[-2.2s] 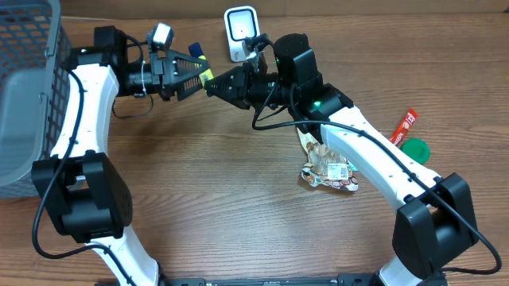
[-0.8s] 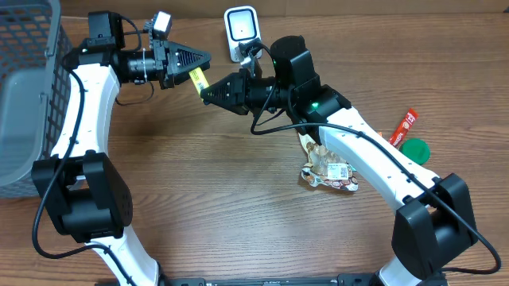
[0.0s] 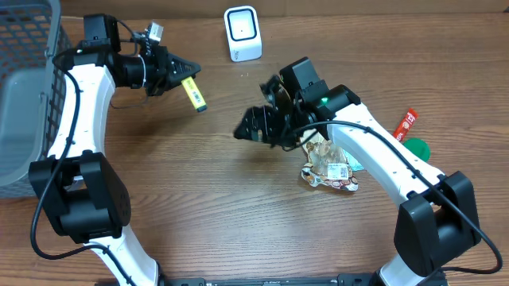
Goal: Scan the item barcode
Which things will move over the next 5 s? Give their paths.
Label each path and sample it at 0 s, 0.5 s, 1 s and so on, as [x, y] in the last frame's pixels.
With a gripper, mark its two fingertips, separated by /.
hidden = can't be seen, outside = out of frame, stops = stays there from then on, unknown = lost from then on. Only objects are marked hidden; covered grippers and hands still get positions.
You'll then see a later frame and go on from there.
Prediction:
yellow highlighter with dark cap: [192, 90] [182, 106] [181, 112] [182, 114] [187, 83] hidden [247, 13] hidden hidden [271, 126] [301, 165]
robot's left gripper: [195, 71]/[195, 71] [183, 91]/[184, 91] [182, 97]/[182, 97] [182, 99]/[182, 99] [191, 8]/[191, 8] outside outside [259, 3]/[259, 3] [264, 15]/[264, 15] [273, 107]/[274, 107] [304, 152]/[304, 152]
robot's right gripper: [235, 135]/[259, 138] [261, 142]/[297, 140] [305, 104]/[340, 114] [344, 90]/[377, 108] stops

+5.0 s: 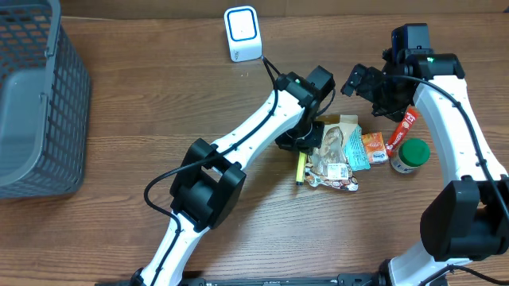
robot's left gripper: [304, 152]/[304, 152] [305, 153]/[306, 153] [301, 155]/[312, 156] [283, 128]/[297, 129] [204, 116]/[219, 114] [151, 116]/[188, 109] stops

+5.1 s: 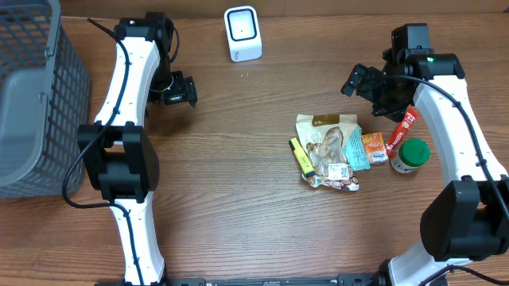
robot's left gripper: [150, 115]/[188, 107] [150, 115]/[187, 107] [150, 115]/[187, 107] [150, 115]/[187, 107] [150, 115]/[187, 107] [150, 115]/[187, 107] [150, 114]/[187, 107] [150, 114]/[187, 107] [150, 114]/[187, 107] [167, 103]/[204, 98] [141, 67]/[194, 60]
robot's right gripper: [344, 90]/[377, 108] [337, 82]/[374, 97] [364, 85]/[408, 94] [400, 166]/[445, 169] [385, 166]/[424, 161] [365, 161]/[406, 147] [344, 168]/[384, 156] stops

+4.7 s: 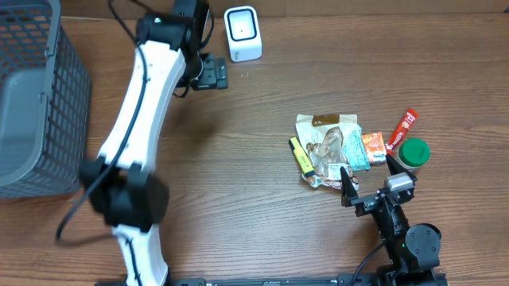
robot's left gripper: [175, 86]/[217, 82] [99, 78]/[160, 68] [113, 184]/[165, 177] [112, 146]/[159, 145] [129, 160]/[170, 159] [135, 168]/[178, 169] stops

